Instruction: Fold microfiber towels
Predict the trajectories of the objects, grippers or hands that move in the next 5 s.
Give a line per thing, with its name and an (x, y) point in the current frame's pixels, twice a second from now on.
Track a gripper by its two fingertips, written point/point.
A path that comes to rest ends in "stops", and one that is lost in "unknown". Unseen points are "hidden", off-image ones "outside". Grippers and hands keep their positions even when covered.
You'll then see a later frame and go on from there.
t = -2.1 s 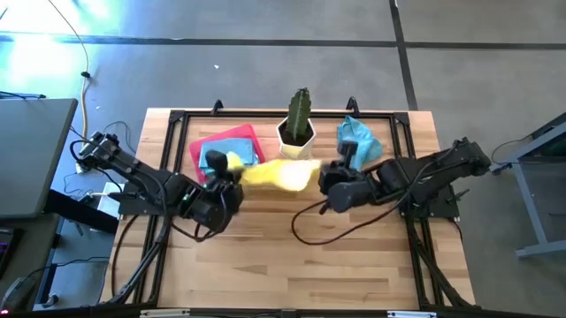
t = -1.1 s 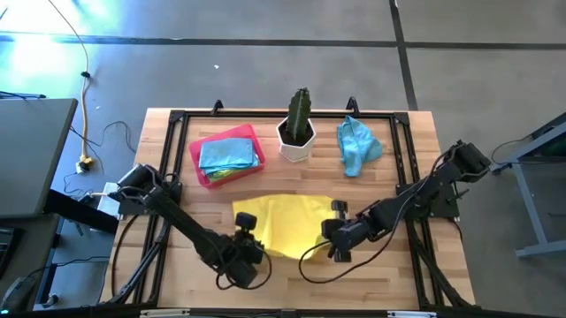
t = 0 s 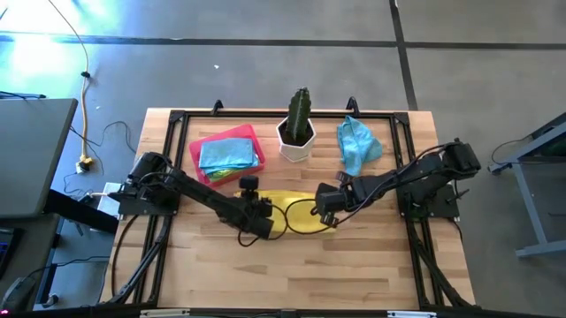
robot's left gripper: (255, 194)/(255, 194) (257, 189)/(257, 189) (253, 188)/(253, 194) (249, 205)/(247, 213) (256, 214)/(254, 223) (248, 224)/(246, 232) (232, 237)/(230, 246) (253, 214)/(251, 223) (241, 227)/(240, 233) (240, 228)/(240, 234) (250, 220)/(250, 225)
robot's right gripper: (326, 199)/(326, 199) (329, 196)/(329, 196) (329, 204)/(332, 196) (323, 215)/(326, 207) (324, 219)/(326, 211) (326, 219)/(328, 211) (330, 219)/(332, 211) (331, 218)/(333, 211) (331, 218)/(333, 210) (332, 216)/(334, 209) (343, 209)/(347, 202)

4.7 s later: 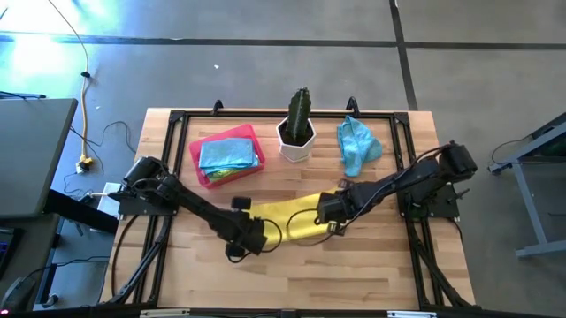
yellow microfiber towel: (289, 218) (291, 218) (294, 218) (297, 219) (300, 221) (300, 223) (301, 225) (298, 226) (293, 225) stops
robot's left gripper: (242, 222)/(241, 227) (248, 223)/(247, 228) (246, 234)/(246, 239) (249, 234)/(250, 239) (255, 238)/(255, 244) (249, 240)/(249, 246) (233, 237)/(233, 243) (220, 234)/(220, 239) (217, 238)/(217, 244) (232, 244)/(231, 250) (255, 251)/(254, 257)
robot's right gripper: (332, 213)/(334, 205) (341, 212)/(345, 206) (335, 214)/(344, 208) (337, 213)/(340, 212) (344, 211)/(344, 211) (361, 203)/(361, 203) (331, 219)/(332, 218) (292, 224)/(293, 222) (272, 236)/(275, 231) (293, 239)/(294, 229) (323, 217)/(325, 208)

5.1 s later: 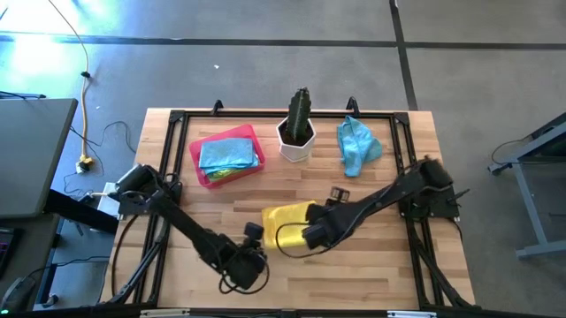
yellow microfiber towel: (293, 225) (293, 225) (293, 225) (292, 225) (283, 227) (279, 228) stops
robot's left gripper: (262, 250)/(260, 256) (281, 241)/(280, 247) (279, 237)/(277, 246) (275, 237)/(275, 237) (265, 235)/(265, 235) (254, 239)/(253, 240) (248, 223)/(251, 232) (236, 213)/(241, 219) (248, 213)/(253, 218) (250, 218)/(257, 223) (252, 220)/(259, 225)
robot's right gripper: (326, 217)/(329, 208) (325, 235)/(328, 227) (324, 241)/(327, 233) (324, 240)/(327, 232) (324, 241)/(327, 233) (324, 241)/(327, 233) (341, 231)/(343, 222) (355, 205)/(358, 198) (349, 207)/(351, 201) stops

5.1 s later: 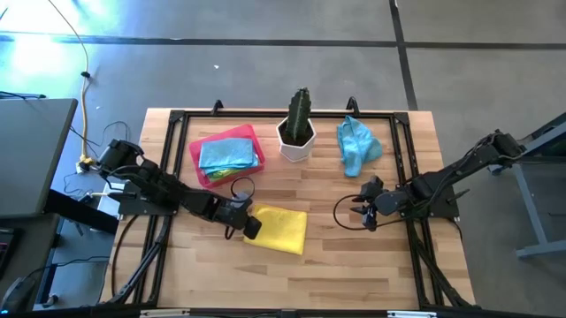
yellow microfiber towel: (276, 229) (277, 229) (278, 229) (283, 220) (286, 180) (259, 147) (235, 138) (228, 146) stops
robot's left gripper: (252, 220)/(260, 226) (247, 213)/(257, 220) (257, 217)/(266, 224) (267, 215)/(267, 216) (277, 167)/(277, 167) (249, 134)/(249, 134) (221, 134)/(222, 134) (210, 147)/(211, 148) (205, 146)/(213, 150) (237, 154)/(244, 161) (263, 181)/(267, 191)

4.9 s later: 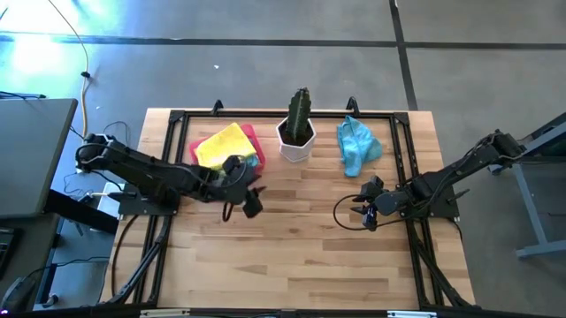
blue microfiber towel: (357, 145) (357, 145) (357, 145) (356, 147) (349, 158) (342, 169) (330, 187) (298, 231) (296, 235) (299, 230) (299, 228)
robot's left gripper: (261, 177)/(265, 186) (263, 195)/(266, 204) (263, 194)/(266, 204) (262, 192)/(266, 202) (263, 192)/(266, 202) (262, 193)/(266, 202) (264, 199)/(265, 210) (276, 203)/(276, 215) (288, 220)/(288, 231) (286, 236)/(284, 246) (293, 224)/(294, 235)
robot's right gripper: (350, 209)/(352, 201) (341, 198)/(344, 191) (338, 179)/(343, 175) (343, 173)/(349, 169) (347, 178)/(353, 174) (343, 189)/(343, 189) (316, 207)/(316, 207) (308, 220)/(308, 220) (308, 215)/(308, 215) (310, 208)/(310, 208) (308, 200)/(308, 200)

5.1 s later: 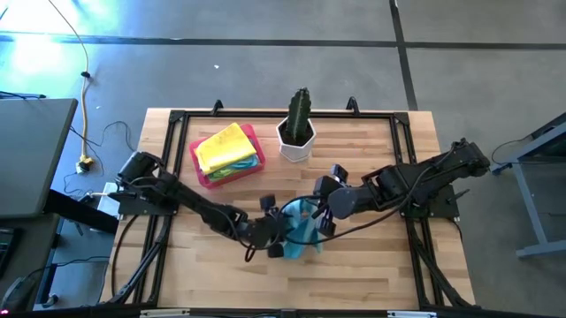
blue microfiber towel: (299, 228) (298, 226) (298, 225) (298, 225) (294, 226) (290, 214) (290, 180) (290, 179) (291, 202) (292, 220) (291, 222)
robot's left gripper: (293, 219)/(295, 229) (291, 216)/(294, 226) (291, 214)/(293, 220) (286, 222)/(286, 222) (261, 201)/(261, 201) (257, 212)/(257, 212) (257, 160)/(257, 160) (258, 168)/(258, 168) (266, 260)/(266, 260) (264, 224)/(264, 224) (264, 205)/(264, 205)
robot's right gripper: (308, 200)/(308, 200) (306, 196)/(306, 196) (306, 196)/(306, 196) (311, 197)/(311, 197) (312, 221)/(312, 221) (321, 200)/(321, 200) (333, 155)/(333, 155) (333, 162)/(333, 162) (329, 248)/(329, 248) (326, 214)/(326, 214) (322, 201)/(322, 201)

